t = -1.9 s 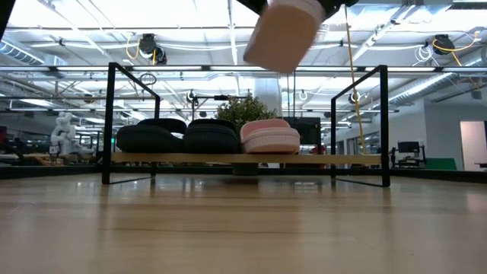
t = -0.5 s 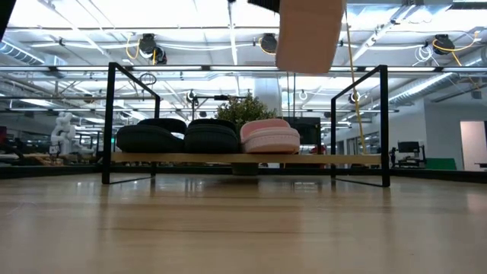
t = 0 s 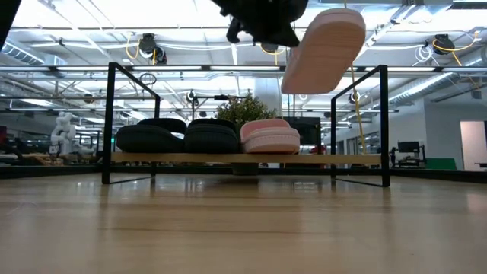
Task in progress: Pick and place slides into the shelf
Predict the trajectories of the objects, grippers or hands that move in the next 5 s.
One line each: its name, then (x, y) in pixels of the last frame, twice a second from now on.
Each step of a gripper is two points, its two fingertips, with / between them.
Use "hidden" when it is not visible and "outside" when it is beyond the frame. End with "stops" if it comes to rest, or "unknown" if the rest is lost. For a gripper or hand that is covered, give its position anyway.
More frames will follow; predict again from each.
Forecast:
pink slide sandal: (323, 52) (336, 77) (334, 93) (332, 108) (331, 119) (332, 127) (334, 132) (335, 135) stops
robot's left gripper: (296, 41)/(296, 41) (303, 64)/(303, 64) (305, 79)/(305, 79) (304, 96)/(304, 96) (303, 102)/(303, 102) (305, 114)/(305, 114) (305, 119)/(305, 119) (305, 119)/(307, 119) (306, 120)/(308, 120) (305, 120)/(310, 120) (301, 102)/(318, 100)

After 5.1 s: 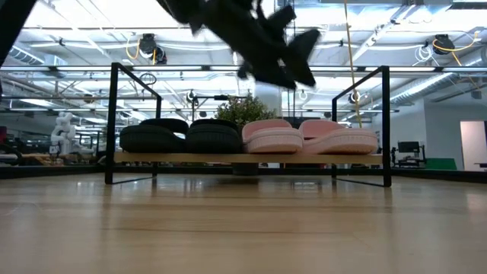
robot's left gripper: (297, 86)/(315, 84) (187, 42)/(197, 45) (118, 66)/(124, 62) (106, 90)/(110, 82) (105, 87)/(104, 78) (105, 115)/(101, 106) (103, 102)/(94, 91) (107, 95)/(95, 84) (122, 112)/(114, 103) (108, 131)/(95, 118) (107, 153)/(99, 145)
robot's right gripper: outside outside (378, 11)/(388, 10) (385, 27)/(393, 30) (402, 22)/(402, 32) (418, 22)/(411, 36) (446, 5)/(428, 25) outside/(433, 14) (434, 6)/(419, 23) (434, 6)/(420, 23) (431, 13)/(418, 29)

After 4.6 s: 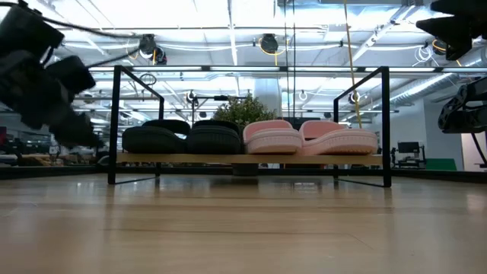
robot's left gripper: (102, 146)/(89, 134) (106, 150)/(96, 140) (79, 148)/(61, 130) (62, 77)/(23, 46) (52, 86)/(10, 62) (46, 87)/(1, 64) (46, 82)/(3, 55) stops
robot's right gripper: (432, 11)/(419, 27) (431, 13)/(418, 29) (431, 13)/(418, 29) (431, 13)/(419, 29) outside/(428, 15) (444, 1)/(426, 19) stops

